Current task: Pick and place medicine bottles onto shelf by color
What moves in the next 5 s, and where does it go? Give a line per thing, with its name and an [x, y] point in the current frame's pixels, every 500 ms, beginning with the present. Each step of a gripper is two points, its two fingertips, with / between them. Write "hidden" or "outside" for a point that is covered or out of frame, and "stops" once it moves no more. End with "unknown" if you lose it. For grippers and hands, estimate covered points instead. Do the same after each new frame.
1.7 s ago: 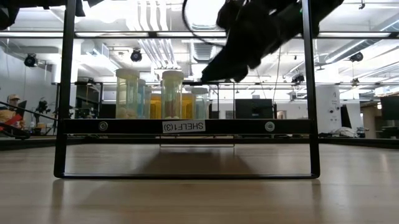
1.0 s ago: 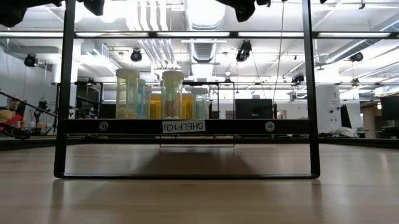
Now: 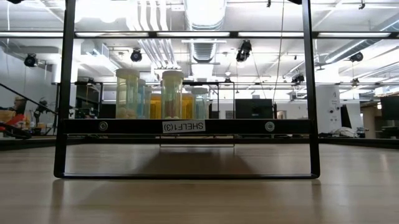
robot's right gripper: outside outside outside/[315, 9] outside/[313, 16] outside outside outside outside outside outside outside

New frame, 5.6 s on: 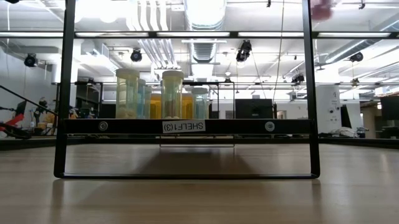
pink medicine bottle: [322, 2] [270, 21] [244, 31] [233, 43] [228, 56] [230, 70] [232, 84] [233, 93] [230, 95] stops
robot's right gripper: outside [262, 5]/[261, 12] [240, 14]/[241, 23] [230, 27]/[232, 34] [220, 34]/[221, 41] [218, 33]/[220, 41] [228, 54]/[230, 61] [230, 77]/[232, 84] [220, 71]/[222, 82] [220, 34]/[221, 44] outside

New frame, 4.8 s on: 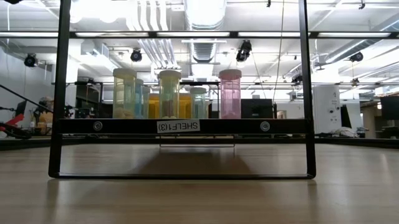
robot's left gripper: outside outside outside [217, 14]/[206, 4] [232, 34]/[223, 27] [236, 48]/[226, 40] [240, 40]/[230, 31] [237, 42]/[226, 33] [225, 40]/[208, 36] [237, 45]/[222, 41] [240, 19]/[227, 13]

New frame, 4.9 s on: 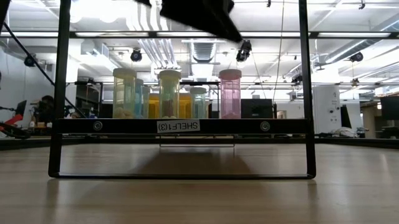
robot's left gripper: [238, 36]/[225, 32] outside outside outside outside outside outside outside outside stops
robot's right gripper: outside outside outside [239, 5]/[232, 21] [227, 26]/[227, 44] outside/[226, 17] outside/[243, 15] [215, 48]/[241, 59] [218, 65]/[245, 73] [223, 81]/[250, 88] [224, 79]/[238, 84]

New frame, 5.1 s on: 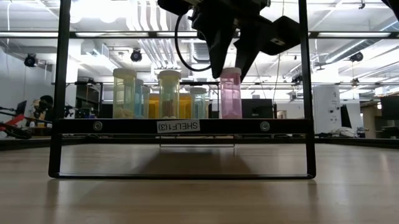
pink medicine bottle: [231, 94] [186, 69] [163, 62] [187, 83] [198, 89] [198, 90] [198, 90] [198, 90] [196, 90] [190, 89] [183, 88]
black metal shelf: [183, 106] [183, 106] [183, 106] [183, 106] [183, 106] [183, 106] [183, 106] [183, 106] [181, 106] [175, 106] [171, 106]
robot's right gripper: [221, 78]/[236, 83] [180, 49]/[195, 58] [159, 42]/[175, 54] [179, 61]/[194, 70] [187, 65]/[207, 77] [179, 51]/[202, 66] [218, 42]/[228, 52] [219, 64]/[219, 64] [222, 73]/[222, 73] [208, 75]/[208, 75] [206, 74]/[206, 74]

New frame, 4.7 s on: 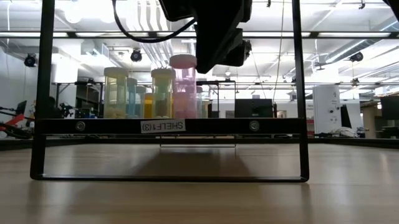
robot's left gripper: outside outside outside outside outside outside outside outside [186, 0]/[159, 7] [193, 23]/[172, 32] [185, 3]/[161, 10]
robot's right gripper: [201, 73]/[201, 73] [206, 59]/[206, 59] outside outside outside outside outside outside outside outside outside

